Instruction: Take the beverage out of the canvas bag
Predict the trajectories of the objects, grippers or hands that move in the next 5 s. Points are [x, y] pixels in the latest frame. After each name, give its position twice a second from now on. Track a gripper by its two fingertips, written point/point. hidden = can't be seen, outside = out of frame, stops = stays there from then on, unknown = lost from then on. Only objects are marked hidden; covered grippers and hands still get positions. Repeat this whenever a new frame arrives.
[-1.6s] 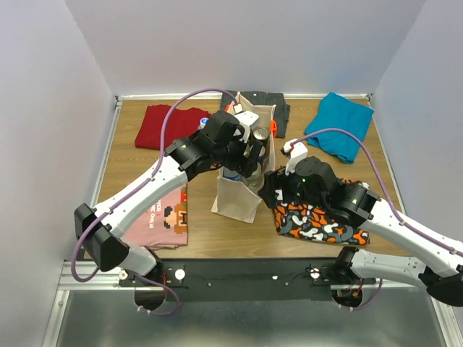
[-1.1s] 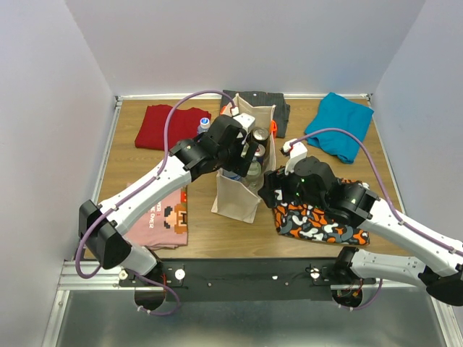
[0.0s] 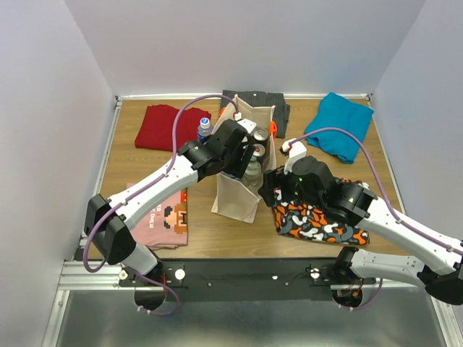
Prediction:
blue-label water bottle: [231, 179] [231, 179] [231, 179] [231, 176] [230, 173] [229, 170] [229, 164] [227, 160] [225, 154] [210, 143] [189, 138]
robot's left gripper: [226, 160]/[243, 169] [232, 164]/[237, 166] [230, 164]/[237, 168] [229, 161]/[236, 165] [229, 159]/[236, 163] [228, 154]/[236, 158] [228, 146]/[236, 150] [223, 142]/[231, 146] [215, 137]/[224, 141] [192, 128]/[202, 131] [167, 126]/[178, 129]
robot's right gripper: [259, 191]/[282, 180] [259, 190]/[282, 180] [260, 189]/[283, 179] [261, 189]/[284, 179] [261, 188]/[285, 178] [264, 186]/[287, 177] [265, 185]/[290, 176] [268, 183]/[294, 175] [272, 178]/[297, 173] stops

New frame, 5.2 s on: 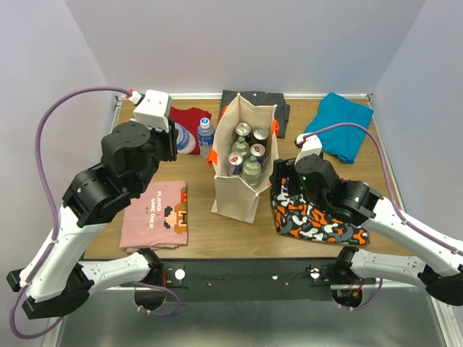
blue-label water bottle: [181, 138] [184, 142] [187, 146] [190, 150] [192, 151] [192, 149] [191, 148] [191, 148] [191, 148] [191, 148] hidden
robot's left gripper: [166, 127]/[176, 129] [168, 133]/[178, 134] [177, 131]/[185, 132] [183, 134]/[191, 135] [185, 133]/[192, 134] [185, 131]/[193, 132] [183, 123]/[197, 125] [174, 117]/[199, 120] [179, 103]/[207, 110] [216, 122]/[240, 133] [235, 129]/[259, 141]
robot's right gripper: [271, 177]/[297, 172] [271, 177]/[297, 172] [272, 177]/[298, 171] [273, 176]/[300, 171] [274, 176]/[300, 171] [274, 176]/[300, 170] [274, 176]/[300, 171] [274, 176]/[300, 170] [274, 177]/[300, 172] [278, 183]/[304, 177] [280, 185]/[305, 179]

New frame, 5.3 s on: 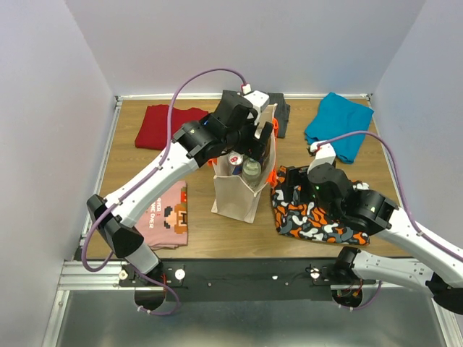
robot's left gripper: [240, 136]/[264, 149] [232, 145]/[257, 155] [236, 137]/[261, 146] [235, 139]/[260, 150] [235, 145]/[259, 156] [237, 159]/[259, 171] [239, 170]/[262, 182] [239, 168]/[262, 180] [235, 175]/[259, 186] [232, 157]/[258, 165] [229, 154]/[254, 162]
robot's right gripper: [282, 184]/[308, 179] [309, 164]/[337, 168] [308, 158]/[337, 163] [316, 137]/[342, 144] [318, 138]/[344, 145] [319, 143]/[344, 149] [319, 145]/[345, 150] [319, 145]/[345, 151] [319, 150]/[343, 159] [320, 147]/[344, 158] [324, 150]/[348, 161]

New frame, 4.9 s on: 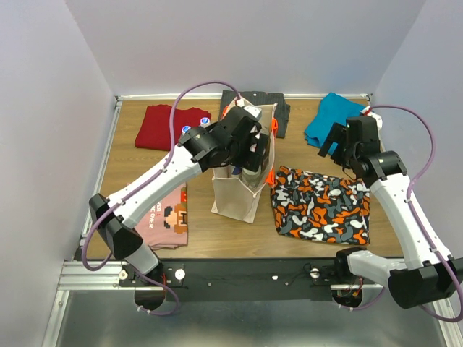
robot's left gripper: [231, 154]/[256, 163] [225, 147]/[248, 156] [225, 147]/[245, 155] [232, 149]/[251, 157] [242, 154]/[258, 163] [247, 157]/[262, 165] [248, 158]/[261, 166] [250, 159]/[260, 165] [248, 160]/[258, 166] stops

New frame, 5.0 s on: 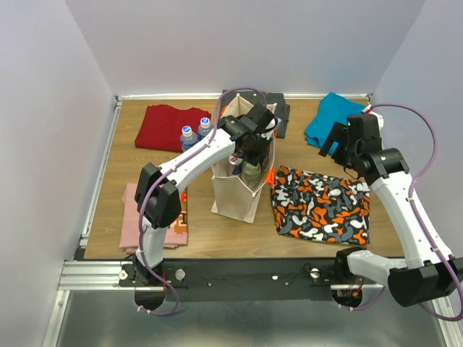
clear glass bottle: [251, 172] [255, 164] [259, 157] [261, 141] [249, 124] [216, 112] [197, 129] [192, 152] [196, 152] [202, 153] [206, 154]
robot's left gripper: [250, 160]/[256, 164] [254, 150]/[261, 154] [257, 145]/[263, 149] [256, 127]/[264, 131] [238, 105]/[246, 109] [199, 88]/[209, 90] [186, 107]/[195, 109] [188, 135]/[196, 137] [192, 135]/[200, 137] [199, 139]/[207, 141] [205, 138]/[213, 140]
robot's right gripper: [324, 150]/[348, 161] [324, 150]/[349, 161] [323, 149]/[348, 160] [322, 150]/[346, 160] [320, 150]/[345, 161] [316, 150]/[340, 161] [314, 147]/[337, 157] stops

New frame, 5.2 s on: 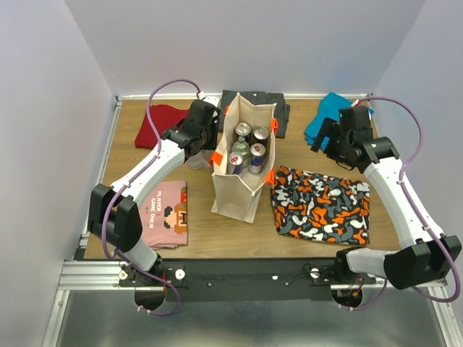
robot's left gripper: [207, 139]/[214, 141] [207, 142]/[214, 143] [206, 142]/[213, 143] [205, 142]/[213, 143] [205, 143]/[212, 144] [205, 140]/[214, 140] [203, 136]/[217, 136] [192, 115]/[217, 117] [206, 108]/[233, 116] [236, 138]/[259, 151] [242, 136]/[264, 149]

